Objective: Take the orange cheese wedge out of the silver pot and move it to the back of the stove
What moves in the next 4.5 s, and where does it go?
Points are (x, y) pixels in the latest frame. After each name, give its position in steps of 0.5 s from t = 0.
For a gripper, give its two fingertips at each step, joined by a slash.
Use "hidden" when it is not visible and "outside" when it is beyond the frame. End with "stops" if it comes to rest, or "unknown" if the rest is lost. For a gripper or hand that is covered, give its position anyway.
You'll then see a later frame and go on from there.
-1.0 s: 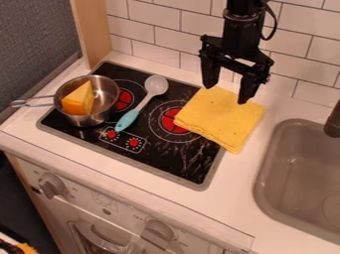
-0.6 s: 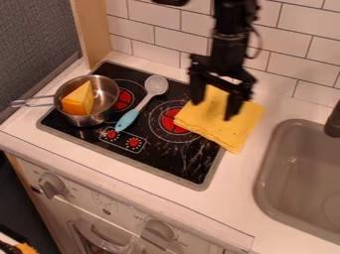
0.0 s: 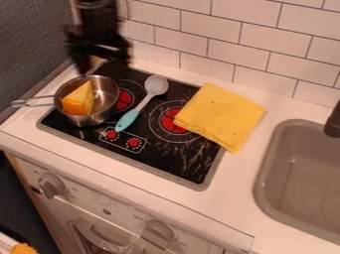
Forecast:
orange cheese wedge: (79, 101) (79, 101) (80, 101) (80, 101) (81, 101) (82, 102) (99, 63) (116, 46) (118, 58) (116, 68)
black robot gripper: (82, 73)/(118, 81) (46, 86)/(78, 95) (56, 86)/(88, 97) (64, 90)/(92, 100) (71, 94)/(97, 104) (77, 96)/(94, 104) (93, 54)/(110, 60) (111, 36)/(128, 42) (113, 48)/(129, 54) (110, 59)/(126, 65)

